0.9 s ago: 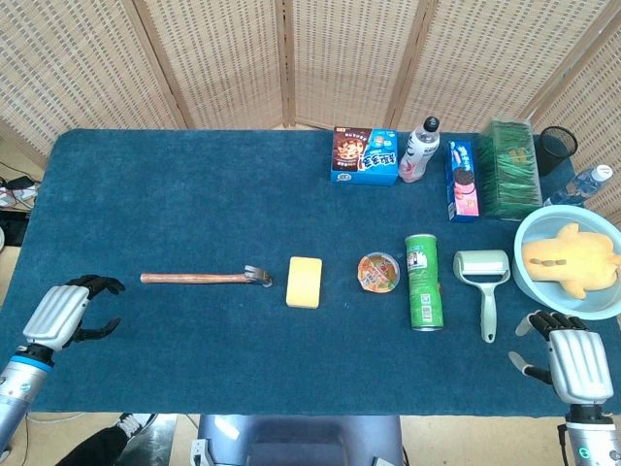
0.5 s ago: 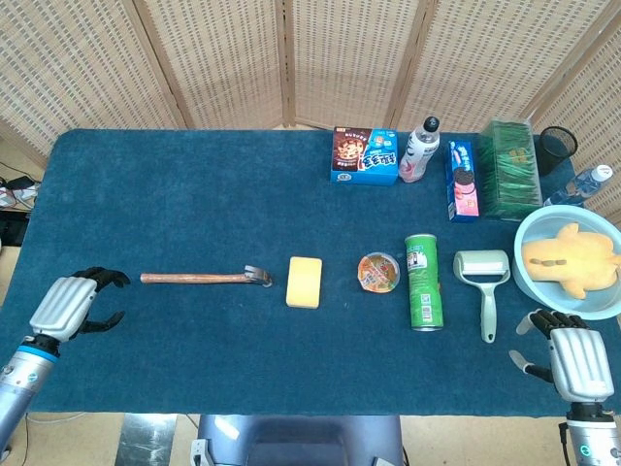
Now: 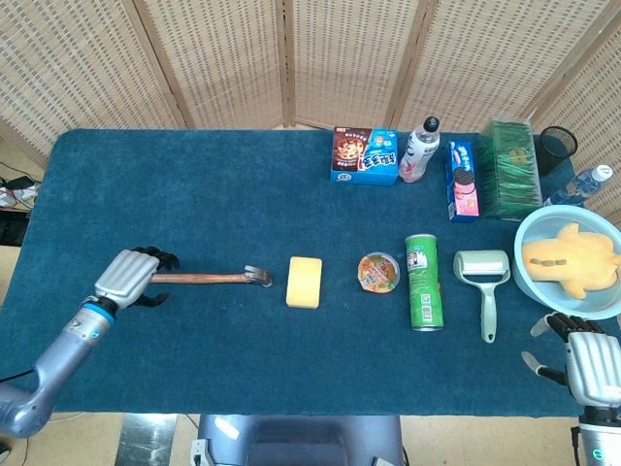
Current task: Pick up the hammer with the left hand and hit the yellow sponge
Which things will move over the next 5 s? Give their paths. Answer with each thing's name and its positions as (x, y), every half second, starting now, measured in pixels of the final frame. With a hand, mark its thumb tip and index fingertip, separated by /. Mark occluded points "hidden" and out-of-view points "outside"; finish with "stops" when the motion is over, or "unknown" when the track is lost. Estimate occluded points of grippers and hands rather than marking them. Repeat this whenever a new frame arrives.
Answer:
wooden-handled claw hammer: (207, 278) (207, 278) (207, 278) (206, 272) (205, 282) (198, 278) (198, 282) (204, 281) (225, 281) (240, 280) (233, 273)
left robot hand: (168, 295)/(178, 268) (215, 287)/(230, 266) (218, 288)/(230, 270) (218, 283)/(226, 270) (226, 287)/(230, 274) (218, 288)/(224, 275) (219, 290)/(226, 278) (225, 291)/(233, 279) (242, 290)/(251, 279) (254, 289)/(261, 276) (246, 284)/(255, 270)
right robot hand: (523, 353)/(532, 334) (536, 354)/(546, 335) (540, 355)/(551, 337) (547, 361)/(559, 342) (552, 364)/(565, 347) (548, 367)/(560, 349) (542, 368)/(554, 349) (541, 369)/(553, 350) (547, 369)/(559, 351) stops

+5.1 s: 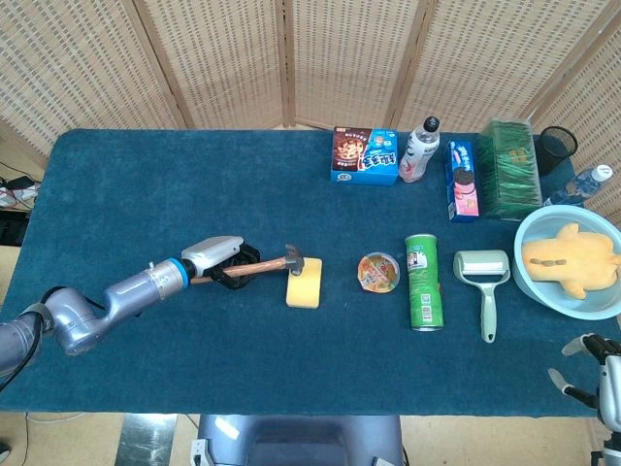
wooden-handled claw hammer: (231, 272) (224, 269) (224, 271) (232, 276) (226, 268) (205, 267) (176, 271) (181, 271) (199, 282) stops
left robot hand: (244, 282)/(253, 269) (240, 279)/(249, 266) (242, 280)/(251, 268) (248, 284)/(256, 272) (245, 277)/(253, 264) (225, 276)/(234, 263) (195, 280)/(203, 265) (198, 284)/(209, 257) (188, 293)/(201, 232) (140, 316)/(146, 257) (101, 338)/(100, 285)
right robot hand: (549, 370)/(563, 352) (548, 370)/(562, 352) (548, 370)/(562, 352) (551, 371)/(564, 353) (553, 371)/(566, 353) (550, 370)/(564, 353) (545, 368)/(557, 350) (543, 366)/(554, 349) (541, 364)/(552, 345) (520, 359)/(530, 341) (501, 358)/(508, 341)

